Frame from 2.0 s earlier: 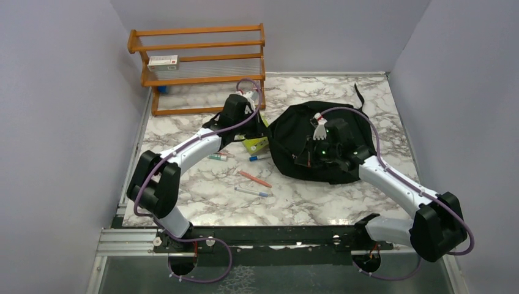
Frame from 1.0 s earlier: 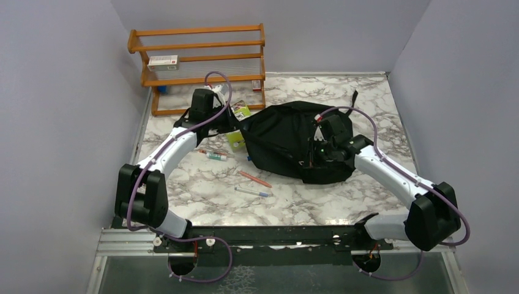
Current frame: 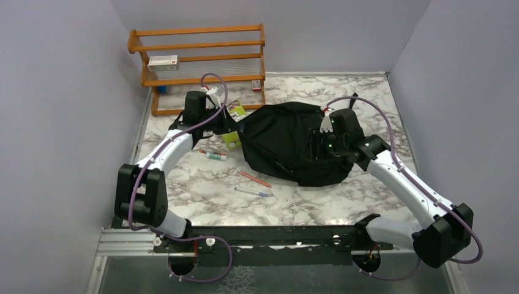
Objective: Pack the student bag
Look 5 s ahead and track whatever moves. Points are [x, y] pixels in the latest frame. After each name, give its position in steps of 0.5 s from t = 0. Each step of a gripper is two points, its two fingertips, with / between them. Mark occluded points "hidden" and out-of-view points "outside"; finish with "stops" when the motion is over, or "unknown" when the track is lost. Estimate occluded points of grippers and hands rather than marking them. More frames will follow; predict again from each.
robot's left gripper: [240, 126]/[240, 126] [242, 143]/[242, 143] [241, 143]/[241, 143] [241, 144]/[241, 144] [241, 144]/[241, 144] [241, 145]/[241, 145] stops
robot's right gripper: [301, 156]/[311, 154] [268, 153]/[278, 148] [248, 164]/[259, 157] [248, 160]/[259, 153] [248, 153]/[260, 147] [245, 164]/[257, 156] [256, 162]/[257, 161] [277, 152]/[277, 151] [316, 146]/[316, 146] [329, 151]/[332, 153] [334, 136]/[347, 143]

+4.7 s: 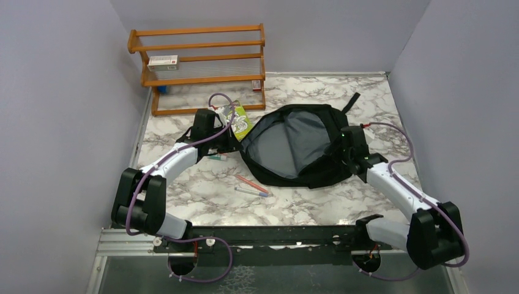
black backpack with grey lining: [298, 146] [298, 146] [298, 146] [299, 146] [299, 145] [312, 137] [344, 143] [343, 149] stops
robot's left gripper: [243, 147]/[243, 147] [244, 148]/[244, 148] [244, 147]/[244, 147] [245, 147]/[245, 147] [246, 147]/[246, 147] [273, 129]/[273, 129] [317, 148]/[317, 148] [299, 174]/[299, 174] [294, 167]/[300, 168] [240, 116]/[255, 117] [201, 132]/[215, 125]
robot's right gripper: [327, 148]/[340, 158] [321, 125]/[333, 130] [280, 142]/[297, 136] [287, 139]/[299, 134] [296, 137]/[297, 137] [322, 116]/[322, 116] [361, 108]/[362, 108] [343, 133]/[347, 133] [331, 124]/[343, 123] [300, 110]/[312, 110] [253, 127]/[267, 125]

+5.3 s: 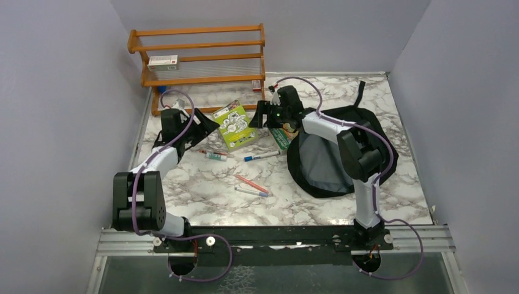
lime green book: [236, 125] [236, 125] [236, 125] [237, 126] [238, 126] [239, 126] [242, 125] [244, 125] [249, 122] [270, 138] [273, 145]
robot's left gripper: [207, 133]/[219, 124] [215, 138]/[223, 129] [224, 138]/[229, 132] [223, 139]/[231, 131] [223, 139]/[231, 130] [229, 137]/[236, 128] [234, 135]/[235, 132] [234, 130]/[236, 128] [235, 121]/[237, 120] [259, 131]/[261, 134] [261, 138]/[262, 142]
robot's right gripper: [248, 126]/[262, 126] [244, 126]/[257, 126] [245, 128]/[251, 129] [251, 127]/[251, 128] [253, 127]/[254, 127] [254, 127]/[255, 127] [255, 128]/[256, 128] [257, 124]/[264, 125] [276, 113]/[288, 111] [301, 121]/[316, 111] [298, 139]/[311, 118]

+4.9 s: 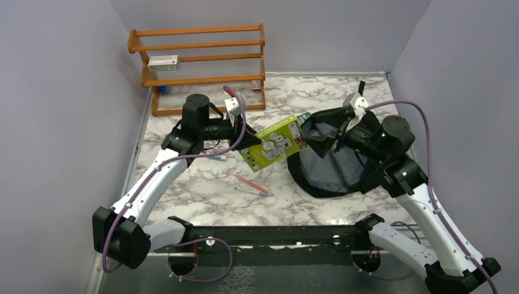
lime green book: [273, 144] [274, 151] [274, 154] [276, 156] [278, 150] [282, 143] [283, 138] [284, 138] [286, 139] [270, 130] [257, 125]
robot's left gripper: [260, 136]/[262, 140] [261, 144]/[262, 148] [263, 146]/[263, 151] [264, 144]/[264, 150] [260, 127]/[261, 156] [262, 125]/[262, 153] [267, 134]/[266, 149] [268, 138]/[268, 144] [271, 139]/[271, 144] [266, 130]/[269, 132] [246, 127]/[250, 128]
robot's right gripper: [302, 136]/[316, 116] [291, 147]/[298, 123] [288, 160]/[287, 141] [287, 156]/[287, 149] [293, 152]/[293, 145] [300, 147]/[300, 138] [296, 141]/[296, 133] [296, 141]/[296, 133] [303, 139]/[311, 115] [319, 123]/[339, 119] [322, 151]/[344, 148]

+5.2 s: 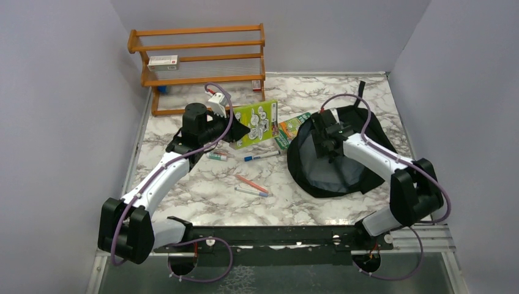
black backpack with grey lining: [341, 152] [341, 152] [340, 151] [334, 147] [331, 146] [329, 146] stops
lime green book: [253, 124] [252, 124] [252, 124] [268, 127] [290, 134] [308, 135] [320, 133] [328, 135] [331, 136] [333, 138] [334, 141]
robot's left gripper: [246, 127]/[250, 128] [246, 127]/[249, 128] [245, 127]/[248, 129] [260, 129]/[263, 129] [285, 140]/[288, 139] [302, 136]/[305, 135] [316, 138]/[319, 136] [330, 137]/[332, 135] [336, 141]/[338, 139] [334, 142]/[339, 139] [329, 146]/[338, 141]
robot's right gripper: [325, 152]/[347, 147] [331, 150]/[343, 146] [335, 147]/[336, 147] [333, 135]/[334, 135] stops

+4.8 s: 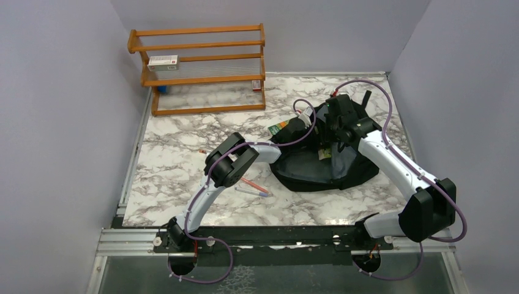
black backpack with grey lining: [326, 148] [325, 148] [325, 149] [327, 150] [335, 151] [337, 151] stops
lime green book: [334, 140] [333, 143] [331, 145] [332, 146] [340, 147] [342, 147] hidden hidden hidden hidden hidden
robot's left gripper: [331, 145]/[339, 140] [325, 148]/[335, 143] [315, 149]/[327, 144] [306, 149]/[318, 146] [271, 133]/[284, 130] [257, 133]/[271, 130] [254, 122]/[267, 118] [252, 127]/[265, 123] [252, 130]/[265, 126] stops
robot's right gripper: [330, 135]/[330, 135] [330, 135]/[331, 135] [332, 135]/[333, 135] [341, 134]/[341, 134] [360, 131]/[361, 131] [355, 132]/[366, 132] [335, 114]/[351, 115] [307, 97]/[323, 97] [297, 105]/[315, 103] [293, 114]/[310, 113] [288, 123]/[300, 123]

